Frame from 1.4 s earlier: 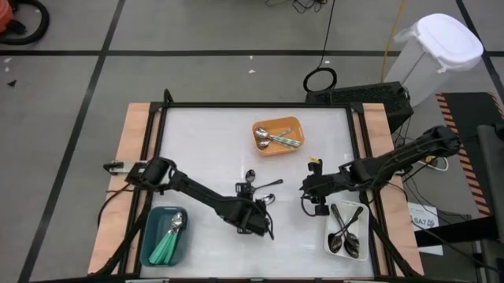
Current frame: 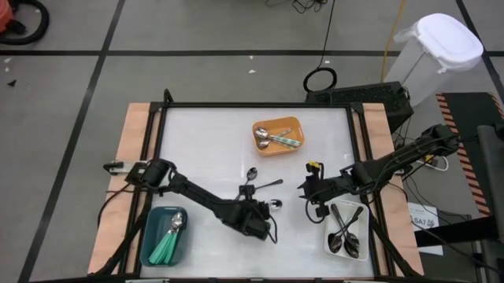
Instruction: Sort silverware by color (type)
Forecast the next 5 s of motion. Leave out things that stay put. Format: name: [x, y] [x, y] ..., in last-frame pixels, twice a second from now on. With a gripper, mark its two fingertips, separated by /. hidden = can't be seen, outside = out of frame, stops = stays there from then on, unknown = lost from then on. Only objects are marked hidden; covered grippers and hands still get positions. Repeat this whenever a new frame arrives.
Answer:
silver spoon with green patterned handle: [261, 209] [264, 210] [267, 211] [271, 212] [271, 215] [270, 217] [271, 217] [273, 217] [275, 215] [282, 193] [290, 152]
robot's left gripper: [256, 205]/[256, 205] [255, 202]/[255, 202] [253, 201]/[253, 201] [269, 210]/[270, 210] [269, 214]/[269, 215] [272, 217]/[272, 217] [272, 216]/[273, 216] [274, 216]/[274, 216] [275, 215]/[276, 216] [275, 220]/[280, 230] [261, 205]/[264, 215]
robot's right gripper: [298, 196]/[297, 189] [299, 191]/[298, 184] [299, 200]/[299, 192] [297, 209]/[298, 201] [281, 224]/[281, 215] [273, 231]/[274, 219] [269, 234]/[268, 220] [266, 230]/[266, 217] [265, 222]/[265, 220] [278, 198]/[278, 196] [286, 155]/[286, 153]

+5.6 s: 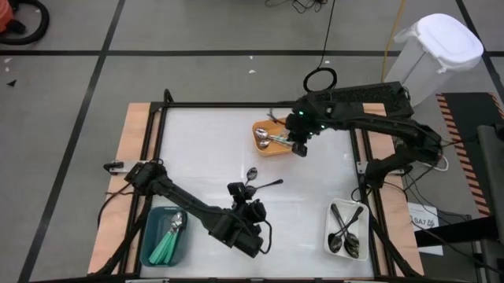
robot's left gripper: [256, 190]/[258, 198] [253, 209]/[256, 217] [253, 211]/[256, 220] [253, 211]/[256, 220] [253, 211]/[256, 219] [253, 211]/[256, 219] [254, 209]/[257, 218] [254, 208]/[257, 216] [258, 205]/[261, 214] [255, 209]/[259, 218] [253, 215]/[256, 224]
robot's right gripper: [286, 139]/[287, 137] [289, 142]/[289, 140] [293, 138]/[293, 136] [294, 133]/[294, 131] [294, 133]/[294, 130] [294, 133]/[294, 130] [290, 145]/[291, 142] [282, 178]/[281, 175] [269, 178]/[269, 175] [258, 184]/[256, 176] [261, 188]/[259, 179]

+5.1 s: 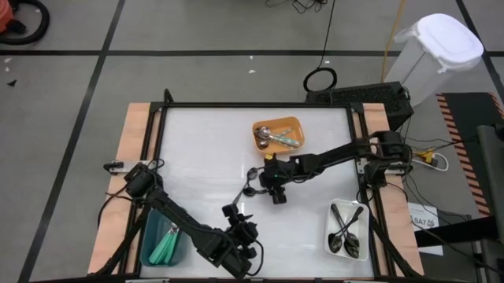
black spoon: [261, 189] [261, 189] [261, 191] [283, 194] [307, 211] [327, 221] [343, 225] [346, 228] stops
robot's left gripper: [253, 215]/[256, 224] [254, 213]/[257, 222] [255, 210]/[258, 218] [255, 212]/[258, 221] [258, 227]/[262, 236] [258, 237]/[262, 247] stops
robot's right gripper: [262, 190]/[260, 181] [262, 195]/[260, 186] [265, 192]/[265, 191] [279, 188]/[279, 188] [304, 213]/[304, 212] [325, 220]/[325, 220] [343, 227]/[343, 226] [353, 231]/[353, 231] [355, 230]/[354, 230] [351, 229]/[351, 229] [350, 229]/[348, 228]

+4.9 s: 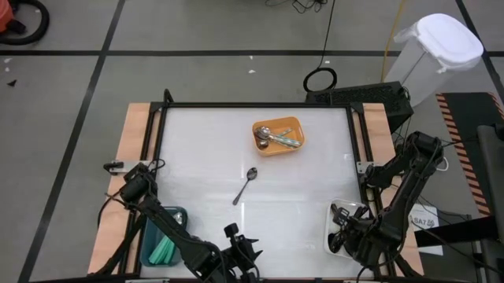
dark metallic spoon: [246, 184] [246, 184] [246, 184] [246, 184] [246, 184] [246, 184] [246, 185] [248, 187] [248, 188] [251, 193] [253, 195]
robot's left gripper: [259, 240]/[263, 250] [259, 240]/[263, 250] [254, 218]/[258, 227] [245, 189]/[250, 196] [237, 178]/[242, 185] [245, 185]/[249, 192] [245, 183]/[249, 189] [246, 186]/[248, 189] [247, 189]/[247, 189] [267, 210]/[267, 210] [253, 192]/[254, 195]
robot's right gripper: [350, 228]/[348, 227] [351, 230]/[348, 227] [335, 237]/[334, 234] [317, 242]/[316, 240] [317, 242]/[316, 240] [310, 233]/[309, 232] [308, 229]/[307, 227] [308, 229]/[307, 227] [308, 229]/[307, 227] [311, 224]/[310, 222] [311, 224]/[310, 223]

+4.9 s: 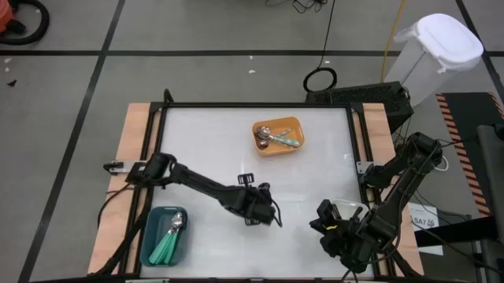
dark metallic spoon: [254, 197] [250, 189] [252, 191] [254, 192] [260, 202] [266, 215] [271, 224] [276, 232] [281, 243] [283, 251] [283, 255]
robot's left gripper: [255, 193]/[255, 195] [252, 189]/[254, 193] [256, 190]/[258, 194] [258, 195]/[258, 197] [261, 204]/[261, 204] [274, 215]/[274, 215] [275, 225]/[275, 225] [279, 232]/[279, 232] [284, 243]/[284, 243] [287, 252]/[287, 252] [287, 257]/[287, 257]
robot's right gripper: [310, 225]/[309, 223] [313, 222]/[312, 220] [313, 223]/[312, 221] [312, 223]/[311, 221] [312, 223]/[311, 221] [313, 222]/[312, 220] [306, 221]/[305, 219] [291, 217]/[290, 215] [283, 231]/[277, 223] [279, 238]/[273, 230] [276, 240]/[271, 234]

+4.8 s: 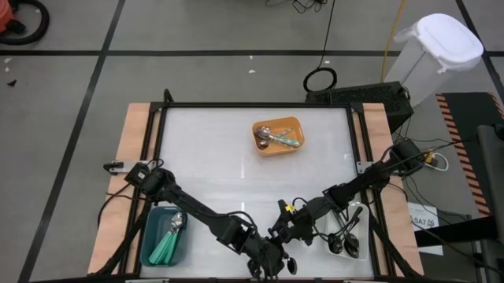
dark metallic spoon: [283, 255] [283, 256] [280, 251] [285, 234] [310, 234] [336, 243] [344, 237] stops
robot's left gripper: [288, 257]/[288, 257] [288, 262]/[288, 262] [287, 252]/[285, 254] [282, 237]/[279, 246] [274, 233]/[271, 242] [272, 230]/[270, 239] [273, 227]/[271, 237] [274, 223]/[273, 233] [277, 225]/[275, 235] [278, 223]/[275, 232] [269, 199]/[267, 206]
robot's right gripper: [276, 239]/[271, 232] [275, 241]/[272, 238] [273, 234]/[272, 234] [283, 217]/[283, 217] [306, 210]/[306, 210] [336, 219]/[336, 219] [355, 214]/[355, 214] [358, 209]/[358, 209] [357, 213]/[355, 212] [345, 215]/[344, 214] [329, 206]/[329, 206]

